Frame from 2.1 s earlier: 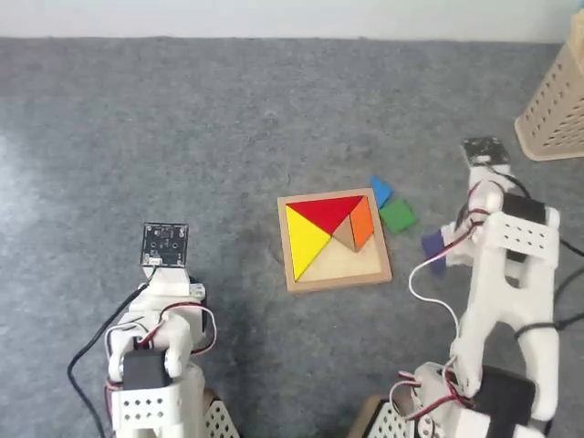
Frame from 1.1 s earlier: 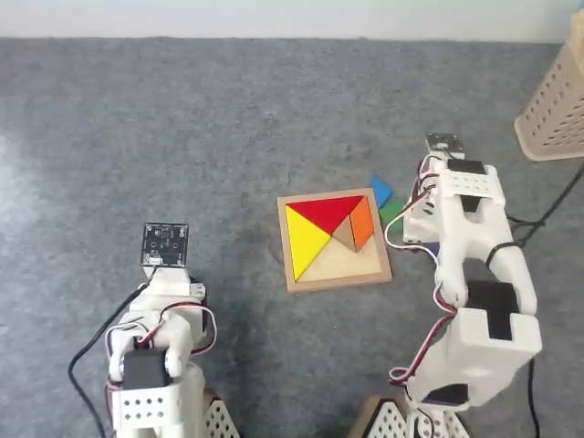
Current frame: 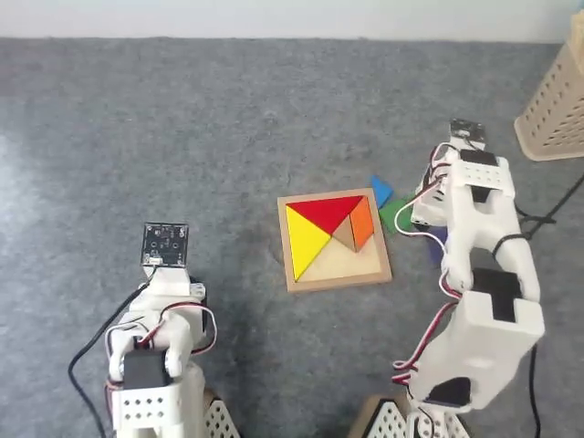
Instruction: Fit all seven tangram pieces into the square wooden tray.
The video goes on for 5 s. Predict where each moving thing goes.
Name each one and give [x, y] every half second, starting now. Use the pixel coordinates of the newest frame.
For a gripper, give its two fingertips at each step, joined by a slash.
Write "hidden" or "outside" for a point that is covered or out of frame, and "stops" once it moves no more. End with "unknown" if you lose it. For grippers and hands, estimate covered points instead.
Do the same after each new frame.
right gripper: [422, 227]/[459, 236] [429, 247]/[464, 255] [408, 239]/[447, 242] [425, 234]/[463, 243] [438, 244]/[473, 255] [428, 239]/[465, 251] [419, 235]/[458, 248] [424, 226]/[459, 245] [427, 222]/[459, 243] [428, 224]/[458, 244] [428, 227]/[457, 245]

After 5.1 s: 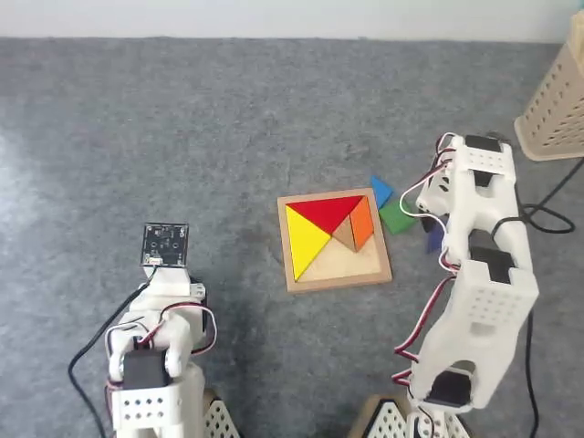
purple triangle piece: [442, 235] [434, 243] [427, 250] [419, 258] [416, 259] [415, 258] [409, 253] [402, 248] [369, 247] [362, 249] [395, 254]
right gripper: [428, 227]/[457, 245] [423, 241]/[455, 241] [418, 255]/[453, 237] [410, 251]/[443, 241] [398, 250]/[434, 247] [399, 257]/[427, 252] [394, 253]/[421, 247] [387, 244]/[415, 239] [355, 249]/[379, 236] [354, 260]/[370, 238] [386, 258]/[405, 240]

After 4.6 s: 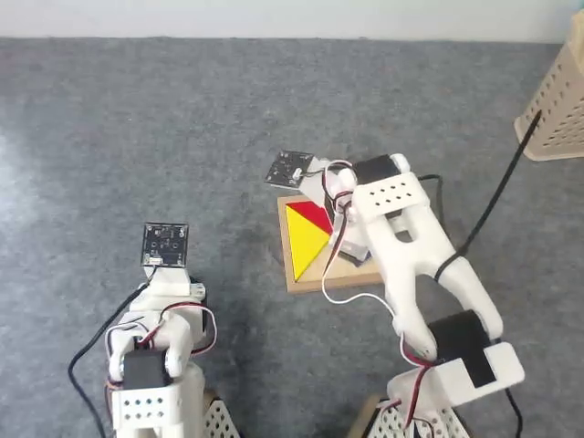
purple triangle piece: [362, 250] [403, 255] [430, 258] [445, 258] [445, 259] [426, 260] [426, 260] [412, 262] hidden hidden hidden
right gripper: [356, 262]/[370, 239] [394, 257]/[413, 240] [419, 254]/[442, 242] [433, 252]/[456, 245] [433, 252]/[456, 245] [414, 250]/[439, 241] [414, 250]/[439, 241] [401, 254]/[425, 241] [404, 259]/[430, 249] [407, 264]/[434, 258] [408, 269]/[437, 265]

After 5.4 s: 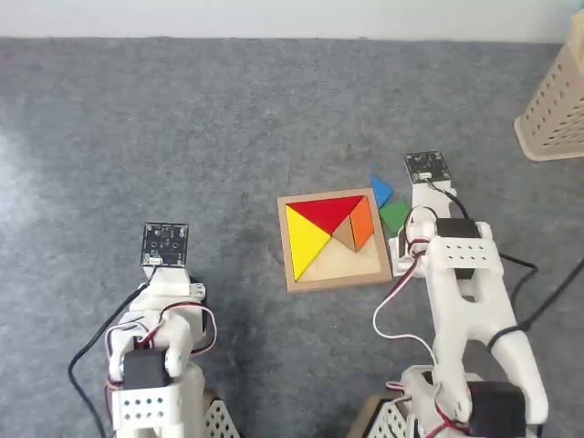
right gripper: [404, 270]/[433, 266] [404, 270]/[433, 266] [404, 270]/[433, 266] [404, 270]/[433, 266] [409, 264]/[438, 261] [422, 249]/[452, 247] [424, 233]/[455, 228] [389, 216]/[417, 198] [385, 223]/[411, 202] [386, 231]/[412, 207] [389, 228]/[411, 206]

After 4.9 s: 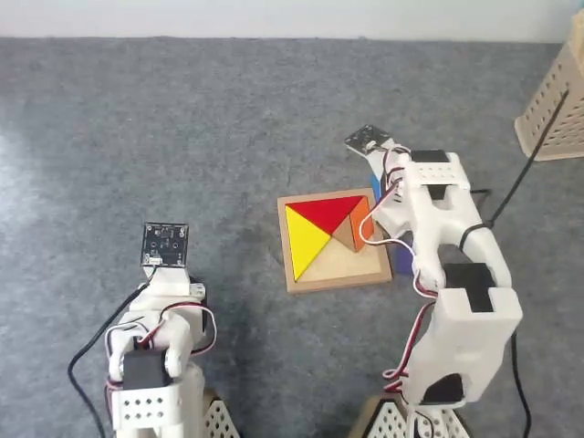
green square piece: hidden hidden hidden [322, 257] hidden hidden hidden hidden [334, 255] stops
right gripper: [388, 228]/[410, 206] [393, 225]/[416, 206] [359, 245]/[379, 224] [316, 270]/[332, 246] [319, 270]/[336, 246] [323, 269]/[341, 246] [326, 269]/[345, 245] [328, 266]/[349, 245] [326, 261]/[350, 241] [329, 247]/[353, 228] [351, 206]/[378, 194]

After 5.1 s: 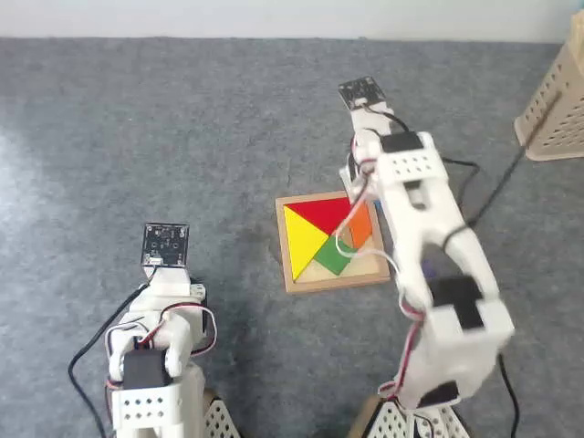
right gripper: [356, 196]/[384, 186] [367, 190]/[394, 183] [372, 193]/[398, 185] [372, 197]/[396, 188] [374, 199]/[395, 191] [376, 199]/[396, 191] [378, 197]/[398, 189] [381, 195]/[401, 187] [364, 215]/[381, 205] [342, 241]/[356, 226] [320, 267]/[330, 248]

